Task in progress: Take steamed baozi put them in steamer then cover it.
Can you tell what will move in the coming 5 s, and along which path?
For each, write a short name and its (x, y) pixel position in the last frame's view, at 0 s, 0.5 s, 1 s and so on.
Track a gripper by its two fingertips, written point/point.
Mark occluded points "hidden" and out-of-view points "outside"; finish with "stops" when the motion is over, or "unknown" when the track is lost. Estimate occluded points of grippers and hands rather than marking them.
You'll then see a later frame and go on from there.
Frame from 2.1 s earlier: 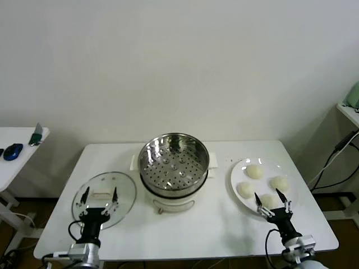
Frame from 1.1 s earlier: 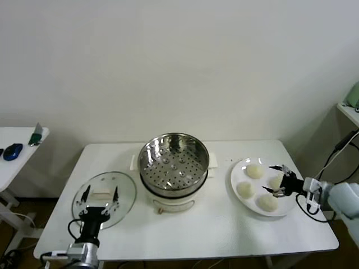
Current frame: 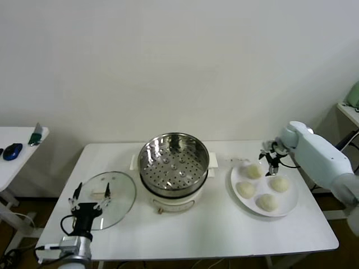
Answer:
white baozi: (255, 171) (253, 171) (252, 171) (255, 166) (234, 134) (195, 132) (182, 142) (176, 155) stops
robot's right gripper: (259, 161)/(265, 178) (254, 163)/(260, 179) (255, 165)/(260, 178) (252, 153)/(259, 166) (220, 122)/(233, 134) (179, 128)/(197, 133) (170, 145)/(187, 147) (169, 152)/(187, 153) (169, 146)/(189, 148) (193, 127)/(209, 141) (239, 152)/(248, 170)

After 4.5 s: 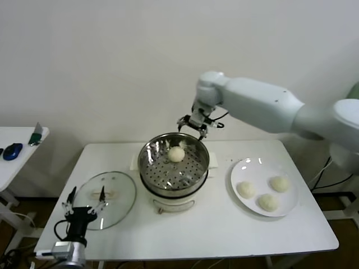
white baozi: (246, 189) (246, 189) (246, 189) (246, 189) (245, 189) (233, 166) (221, 143) (188, 133) (162, 154) (160, 167) (160, 168)
robot's right gripper: (193, 127)/(209, 141) (239, 152)/(248, 170) (249, 177)/(256, 195) (246, 180)/(253, 198) (245, 182)/(251, 198) (246, 174)/(251, 189) (229, 133)/(233, 148) (185, 128)/(189, 145) (164, 150)/(168, 166) (162, 160)/(166, 176) (164, 153)/(170, 171)

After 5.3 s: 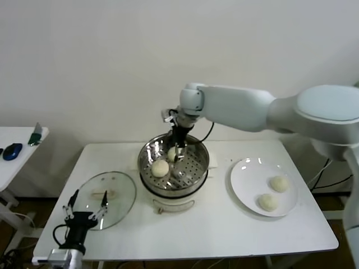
white baozi: (268, 202) (268, 202) (268, 202) (268, 202) (268, 202) (252, 174) (236, 146) (216, 157) (196, 168) (176, 180) (176, 180)
robot's left gripper: (77, 189)/(105, 191) (75, 189)/(103, 190) (73, 196)/(102, 196) (72, 199)/(100, 199) (72, 199)/(101, 199) (73, 200)/(101, 199) (74, 199)/(102, 199) (74, 198)/(102, 198) (73, 199)/(101, 199) (75, 200)/(103, 199) (76, 198)/(104, 198)
robot's right gripper: (176, 143)/(182, 161) (230, 151)/(237, 170) (262, 181)/(270, 201) (268, 192)/(276, 211) (266, 194)/(274, 211) (260, 181)/(269, 197) (227, 139)/(243, 150) (187, 149)/(207, 151) (172, 174)/(192, 172) (168, 181)/(190, 178) (170, 168)/(192, 166)

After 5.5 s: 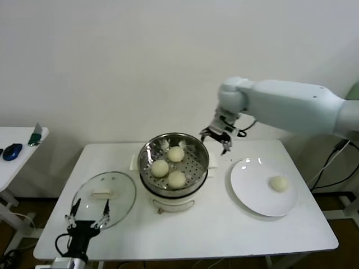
white baozi: (279, 184) (279, 184) (279, 184) (279, 184) (279, 183) (277, 179) (258, 170) (228, 160) (197, 150) (191, 155) (190, 163)
robot's left gripper: (79, 198)/(107, 199) (81, 199)/(108, 200) (79, 205)/(106, 205) (79, 206)/(107, 206) (81, 206)/(108, 206) (84, 206)/(111, 207) (85, 202)/(112, 203) (91, 196)/(118, 198) (92, 193)/(119, 194) (93, 190)/(120, 192) (94, 189)/(121, 191)
robot's right gripper: (210, 142)/(228, 155) (259, 155)/(270, 173) (277, 169)/(286, 186) (280, 175)/(288, 193) (279, 176)/(287, 193) (280, 174)/(286, 189) (261, 145)/(264, 160) (224, 122)/(226, 137) (197, 138)/(199, 154) (194, 156)/(197, 171) (192, 155)/(195, 172)

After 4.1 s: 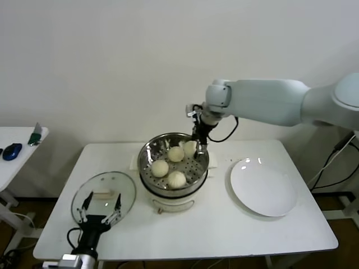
white baozi: (191, 149) (191, 156) (190, 164) stops
robot's left gripper: (92, 192)/(119, 194) (93, 189)/(120, 191) (94, 189)/(121, 191) (88, 190)/(115, 192) (83, 187)/(111, 190) (78, 186)/(103, 195) (88, 184)/(99, 198) (98, 184)/(101, 198) (101, 182)/(103, 195) (101, 176)/(102, 189) (100, 173)/(102, 186)
robot's right gripper: (195, 143)/(197, 159) (194, 157)/(197, 173) (191, 154)/(194, 172) (189, 144)/(191, 163) (192, 116)/(187, 135) (223, 106)/(208, 119) (263, 126)/(245, 132) (285, 155)/(265, 158) (293, 163)/(272, 165) (291, 168)/(270, 171) (290, 171)/(269, 174)

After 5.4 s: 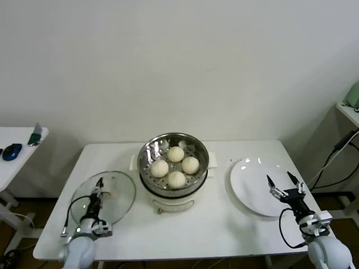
round glass lid: (103, 200) (88, 196) (73, 193) (90, 177) (116, 158) (154, 157) (171, 158) (174, 160) stops
robot's left gripper: (101, 177)/(102, 184) (96, 180)/(97, 181) (73, 174)/(74, 175) (65, 151)/(66, 152) (109, 134)/(110, 136) (150, 132)/(150, 133) (169, 134)/(169, 135) (171, 136)/(171, 138) (172, 138)/(173, 140) (173, 139)/(173, 140) (171, 135)/(172, 142)
robot's right gripper: (289, 172)/(268, 175) (289, 171)/(268, 175) (289, 168)/(268, 172) (283, 164)/(263, 169) (281, 164)/(261, 168) (289, 166)/(269, 170) stops

